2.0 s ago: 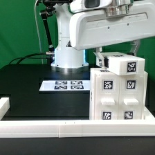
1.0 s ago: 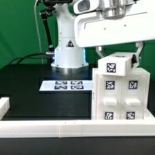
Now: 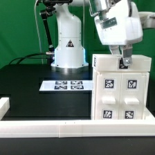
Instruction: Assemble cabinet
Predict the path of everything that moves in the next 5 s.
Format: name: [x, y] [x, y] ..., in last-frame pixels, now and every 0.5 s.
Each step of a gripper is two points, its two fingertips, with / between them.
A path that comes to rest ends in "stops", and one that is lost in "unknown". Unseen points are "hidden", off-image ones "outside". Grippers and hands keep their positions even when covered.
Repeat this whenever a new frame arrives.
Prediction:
white cabinet top block: [122, 63] [122, 62] [121, 63] [119, 63] stops
gripper: [119, 62]/[126, 64] [125, 62]/[124, 65] [128, 59]/[125, 63] [130, 48]/[128, 50] [126, 47]/[141, 46] [122, 47]/[152, 42] [116, 49]/[153, 41] [114, 51]/[146, 43] [117, 51]/[141, 44] [119, 57]/[128, 51] [115, 62]/[123, 56]

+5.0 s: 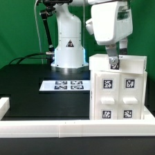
white cabinet body with two doors: [118, 96] [118, 96] [118, 96] [117, 96] [117, 96] [118, 95] [118, 95] [119, 95] [119, 95] [116, 94] [114, 93]
gripper: [115, 62]/[123, 56] [114, 65]/[121, 59] [112, 64]/[123, 59] [106, 64]/[126, 59] [106, 63]/[130, 60] [105, 63]/[130, 60] [109, 62]/[130, 60] [112, 62]/[128, 61] [116, 61]/[123, 62] [119, 61]/[119, 63] [121, 59]/[112, 62]

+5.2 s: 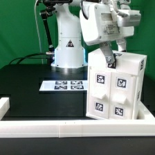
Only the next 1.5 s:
white cabinet top block: [117, 62] [115, 62] [113, 63] [113, 63]
white cabinet body with two doors: [115, 93] [113, 94] [111, 95] [111, 95]
gripper: [122, 58]/[113, 62] [123, 56]/[113, 61] [132, 42]/[123, 43] [134, 43]/[125, 44]

